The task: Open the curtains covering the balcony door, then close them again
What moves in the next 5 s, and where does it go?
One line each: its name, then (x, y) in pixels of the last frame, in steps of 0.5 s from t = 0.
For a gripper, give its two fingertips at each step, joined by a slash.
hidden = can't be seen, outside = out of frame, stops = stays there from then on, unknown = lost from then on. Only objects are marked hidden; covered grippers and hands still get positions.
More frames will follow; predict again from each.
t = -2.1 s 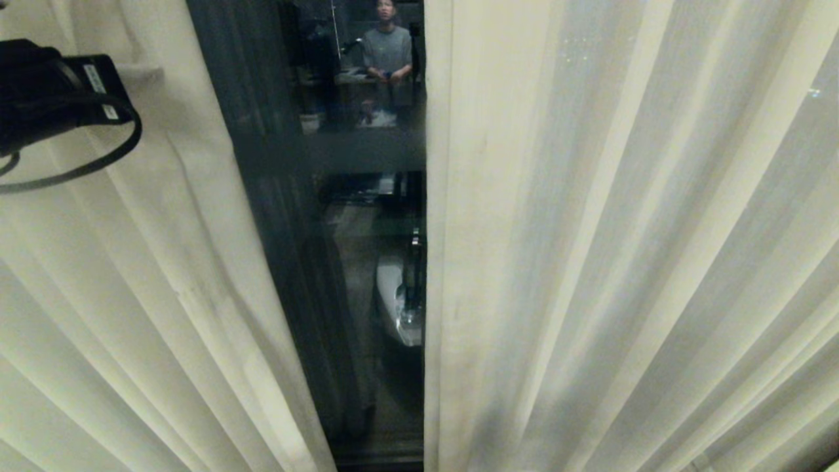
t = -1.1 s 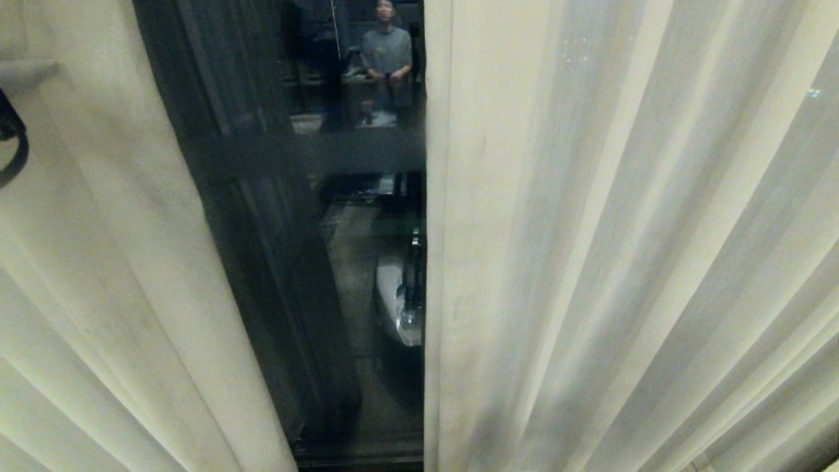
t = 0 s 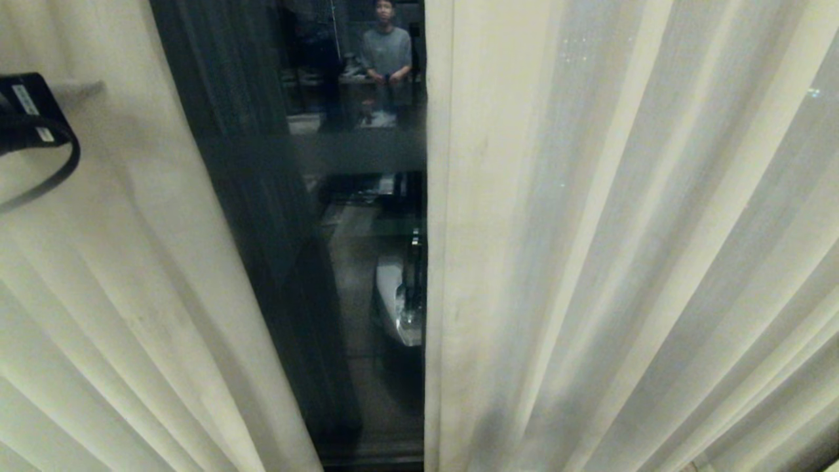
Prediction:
white sheer curtain: (123, 264) (131, 264) (132, 264) (130, 263) (128, 262) (126, 262) (123, 263) (119, 265) (116, 268) (113, 270) (108, 272)
white sheer curtain: (632, 236) (656, 240) (687, 251) (718, 265) (744, 290) (760, 323) (768, 356) (770, 366) stops
robot's left gripper: (94, 90)/(97, 89) (91, 90)/(94, 90) (89, 91)/(92, 90) (86, 90)/(90, 90) (80, 88)/(84, 88) (74, 93)/(78, 92) (69, 91)/(72, 90) (67, 99)/(70, 99) (4, 60)/(8, 59) outside outside

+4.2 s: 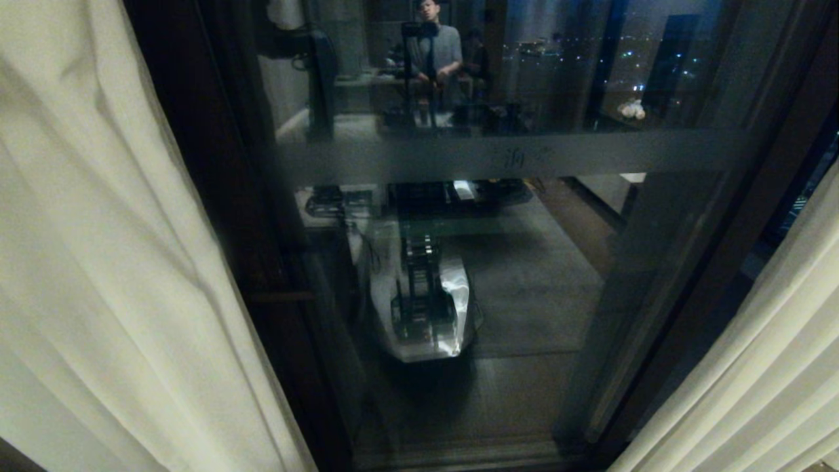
white sheer curtain: (115, 269) (111, 271) (106, 273) (100, 277) (88, 292) (79, 309) (73, 341) (69, 373) (67, 384) (68, 379) (68, 377)

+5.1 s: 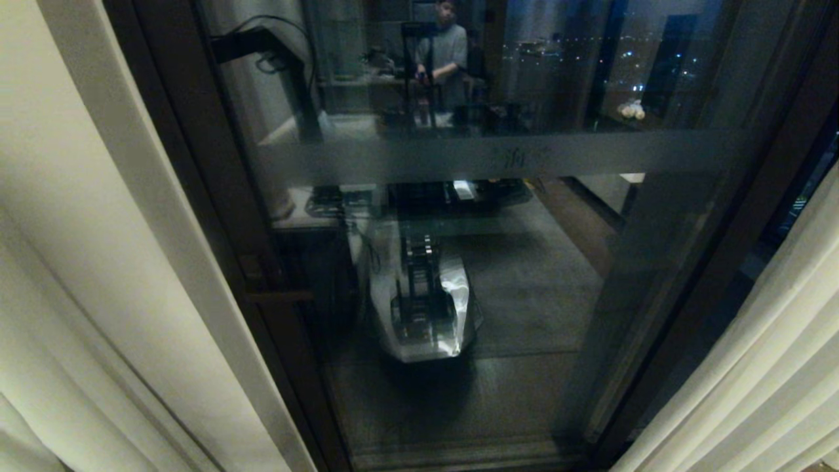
robot's left gripper: outside outside outside outside outside outside outside outside (16, 276)/(18, 275) (47, 428)/(50, 428) outside

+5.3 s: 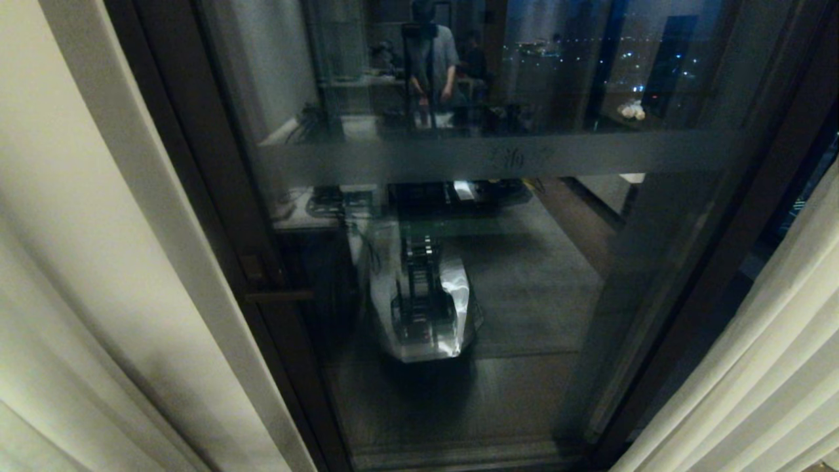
white sheer curtain: (67, 382) (67, 382) (67, 382) (67, 382) (67, 382) (67, 382) (67, 382) (67, 382) (62, 392) (56, 405) (49, 418)
white sheer curtain: (768, 367) (768, 367) (768, 367) (768, 367) (768, 367) (768, 367) (768, 367) (768, 366) (762, 348) (749, 321) (734, 291)

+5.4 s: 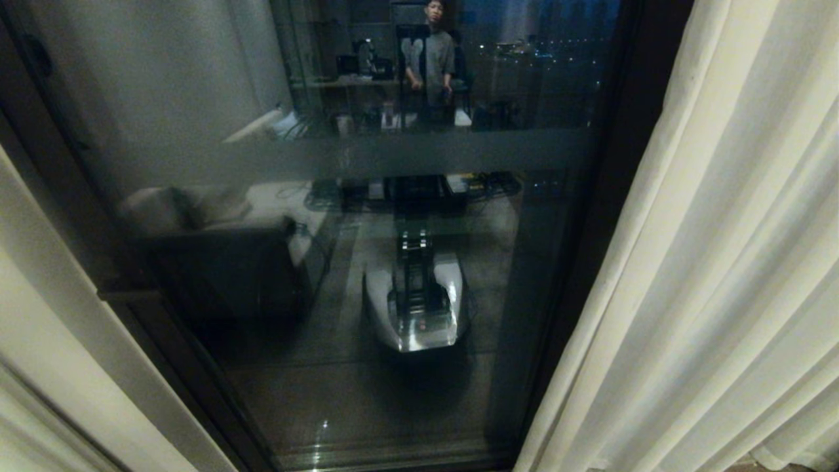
robot's right gripper: outside outside outside outside outside (761, 184)/(827, 160) (694, 146)/(758, 127) (647, 123)/(711, 106) (636, 102)/(705, 89) (629, 89)/(691, 78) (668, 78)/(673, 77)

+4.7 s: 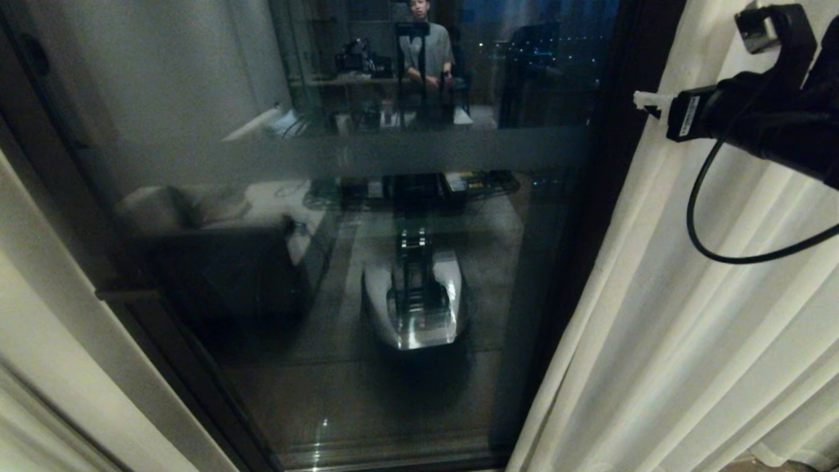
white sheer curtain: (43, 430) (43, 430) (43, 430) (43, 430) (43, 430) (43, 430) (40, 434) (32, 442) (25, 450) (18, 456) (14, 459)
white sheer curtain: (717, 265) (718, 265) (720, 264) (723, 264) (724, 264) (725, 264) (721, 264) (712, 263) (702, 259) (691, 253) (683, 249)
robot's right gripper: (638, 86)/(684, 78) (675, 77)/(677, 77) (693, 67)/(696, 66) (699, 65)/(701, 65) (703, 68)/(706, 68) (704, 70)/(707, 70) (704, 71)/(707, 70) (706, 67)/(708, 67) (708, 68)/(710, 67) (711, 65)/(713, 65) (712, 60)/(714, 60)

